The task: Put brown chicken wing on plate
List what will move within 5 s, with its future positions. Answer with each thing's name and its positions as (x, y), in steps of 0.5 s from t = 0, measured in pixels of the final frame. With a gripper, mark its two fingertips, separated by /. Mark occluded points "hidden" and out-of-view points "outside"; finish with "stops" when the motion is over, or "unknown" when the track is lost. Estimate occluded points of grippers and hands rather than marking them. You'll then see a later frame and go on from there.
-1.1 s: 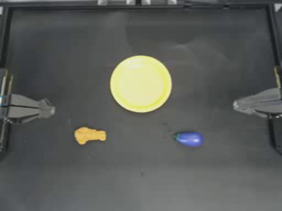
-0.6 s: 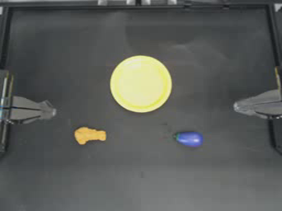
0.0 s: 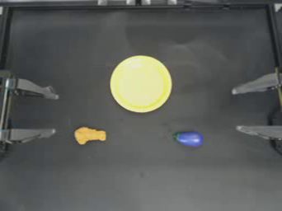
brown chicken wing: (90, 135) (90, 135) (90, 135) (90, 135) (90, 135) (92, 134) (108, 122) (128, 89) (138, 75) (140, 74) (140, 80)
left gripper: (58, 97)/(55, 131) (70, 90)/(73, 118) (79, 104)/(80, 131) (86, 117)/(87, 142) (88, 124)/(87, 147) (90, 127)/(89, 142) (103, 115)/(103, 131) (125, 82)/(126, 98) (135, 69)/(137, 85) (137, 68)/(139, 83) (139, 72)/(140, 89)

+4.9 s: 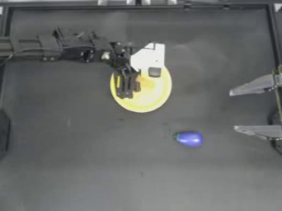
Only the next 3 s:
left gripper: (138, 73)/(139, 88) (141, 70)/(142, 91) (142, 58)/(144, 82) (139, 60)/(140, 86) (133, 71)/(131, 97) (117, 74)/(118, 101) (109, 79)/(111, 106)

